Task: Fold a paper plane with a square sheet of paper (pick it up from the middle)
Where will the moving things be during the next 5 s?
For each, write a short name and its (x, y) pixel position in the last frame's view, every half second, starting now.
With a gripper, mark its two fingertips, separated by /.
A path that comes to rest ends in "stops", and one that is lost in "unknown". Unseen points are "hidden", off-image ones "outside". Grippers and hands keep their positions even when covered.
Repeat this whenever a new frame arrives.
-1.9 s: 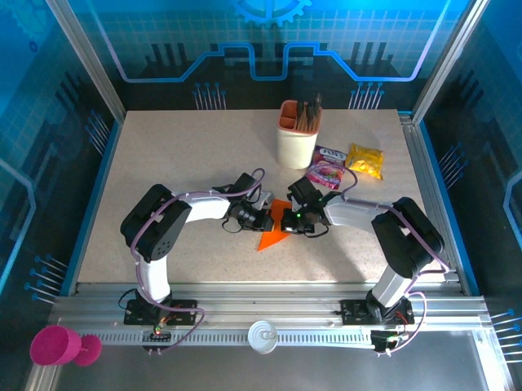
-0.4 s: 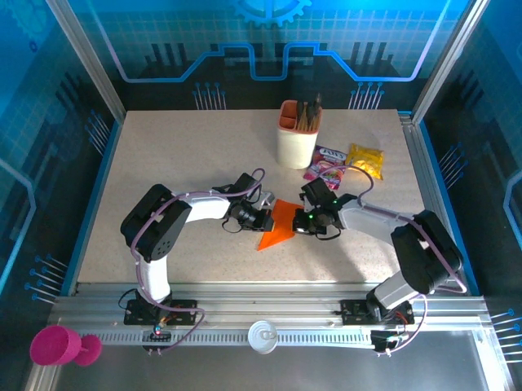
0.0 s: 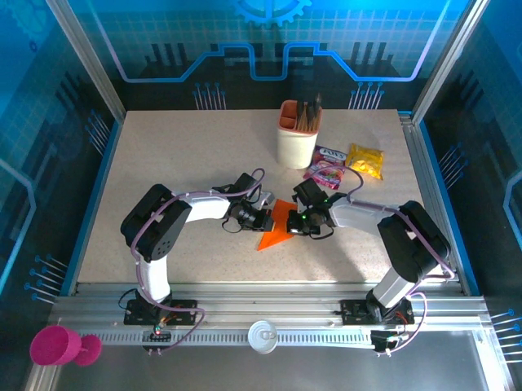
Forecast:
robot's left gripper: (272, 230)/(272, 230) (272, 230)/(272, 230) (272, 230)/(272, 230) (273, 227)/(273, 227) (278, 224)/(278, 224) (275, 229)/(276, 229) (276, 228)/(276, 228) (269, 222)/(272, 222) (268, 228)/(279, 232) (272, 232)/(283, 241) (274, 232)/(279, 237)
robot's right gripper: (290, 231)/(290, 231) (296, 235)/(296, 235) (300, 233)/(304, 234) (300, 227)/(310, 231) (296, 231)/(303, 236) (293, 231)/(301, 235) (291, 232)/(296, 235) (293, 233)/(293, 233) (293, 224)/(294, 224) stops

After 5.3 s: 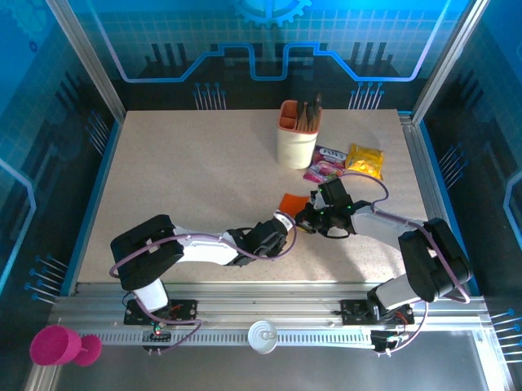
robot's left gripper: (277, 234)/(278, 235) (280, 238)/(281, 238) (282, 241)/(282, 241) (279, 246)/(279, 246) (279, 236)/(279, 236) (278, 236)/(278, 236) (279, 238)/(279, 238) (276, 237)/(282, 240) (274, 236)/(283, 243) (273, 235)/(283, 244) (276, 237)/(279, 241)
robot's right gripper: (294, 225)/(294, 225) (292, 223)/(294, 224) (289, 219)/(300, 226) (289, 223)/(299, 228) (303, 213)/(312, 217) (293, 218)/(305, 222) (284, 223)/(298, 229) (283, 223)/(294, 229) stops

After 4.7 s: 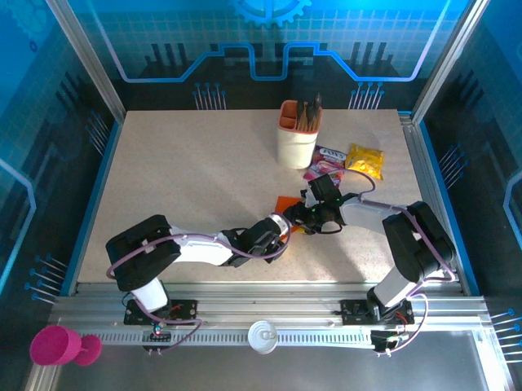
orange folded paper: (285, 218) (284, 218) (284, 217) (284, 215) (280, 213) (278, 212) (275, 212) (273, 211) (270, 209) (268, 207) (266, 206)
robot's left gripper: (272, 235)/(282, 244) (278, 239)/(278, 239) (280, 240)/(280, 240) (276, 236)/(276, 236) (273, 233)/(273, 233) (270, 230)/(270, 230) (268, 231)/(268, 231) (266, 230)/(266, 230) (265, 226)/(265, 226) (262, 223)/(262, 223) (260, 223)/(260, 223)
robot's right gripper: (283, 223)/(293, 228) (283, 223)/(292, 228) (281, 221)/(292, 227) (287, 217)/(299, 222) (290, 220)/(300, 223) (289, 218)/(293, 219) (283, 216)/(286, 217) (277, 216)/(279, 216) (275, 216)/(276, 216) (273, 215)/(274, 215) (268, 211)/(270, 212)

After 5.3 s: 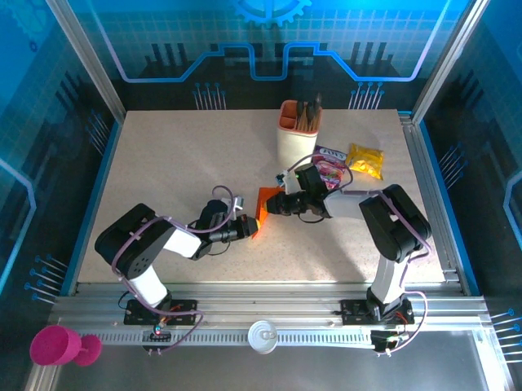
orange folded paper: (265, 207) (263, 205) (261, 204) (259, 204) (257, 204) (257, 204) stops
robot's left gripper: (259, 224)/(259, 224) (256, 224)/(256, 224) (254, 223)/(254, 223) (254, 222)/(254, 222) (248, 220)/(256, 216) (248, 220)/(261, 224) (247, 223)/(258, 227) (250, 222)/(255, 225) stops
robot's right gripper: (264, 209)/(266, 209) (262, 210)/(264, 210) (258, 209)/(259, 209) (256, 210)/(257, 210) (256, 211)/(257, 211) (256, 210)/(257, 211) (255, 210)/(256, 210) (255, 210)/(256, 210) (254, 206)/(257, 207) (257, 205)/(261, 206) (257, 203)/(265, 205)

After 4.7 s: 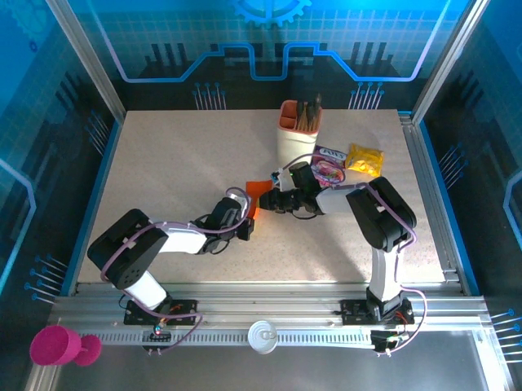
orange folded paper: (256, 201) (255, 199) (254, 198) (254, 200) (252, 200) (248, 199) (241, 199) stops
robot's left gripper: (252, 222)/(252, 222) (253, 220)/(253, 220) (252, 217)/(252, 217) (250, 220)/(250, 220) (248, 220)/(248, 220) (247, 220)/(247, 220) (247, 218)/(247, 218) (241, 218)/(245, 216) (244, 204)/(248, 204) (245, 217)/(252, 217) (244, 219)/(251, 221)
robot's right gripper: (257, 206)/(260, 207) (258, 200)/(266, 202) (262, 202)/(265, 203) (259, 205)/(261, 205) (254, 204)/(256, 204) (251, 205)/(252, 205) (247, 206)/(248, 206) stops

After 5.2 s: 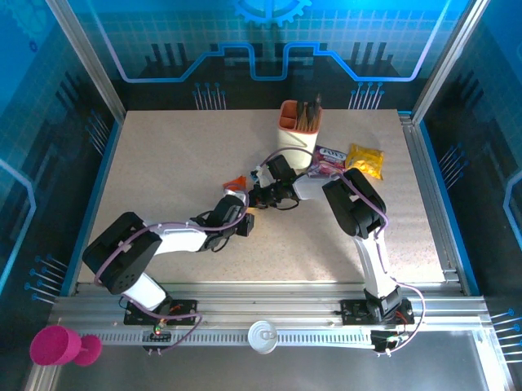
orange folded paper: (240, 200) (247, 201) (255, 202) (269, 208) (281, 216) (280, 218) (278, 218) (276, 217) stops
robot's left gripper: (243, 217)/(250, 218) (243, 217)/(246, 217) (249, 217)/(249, 218) (267, 227)/(267, 227) (275, 238)/(275, 238) (273, 237)/(273, 237) (272, 236)/(272, 236) stops
robot's right gripper: (244, 207)/(244, 207) (244, 207)/(244, 207) (263, 198)/(265, 199) (281, 209)/(283, 210) (287, 220)/(290, 220) (282, 229)/(284, 229) (277, 229)/(277, 229) (275, 229)/(275, 229) (274, 228)/(274, 228) (272, 221)/(272, 221) (270, 222)/(270, 222)

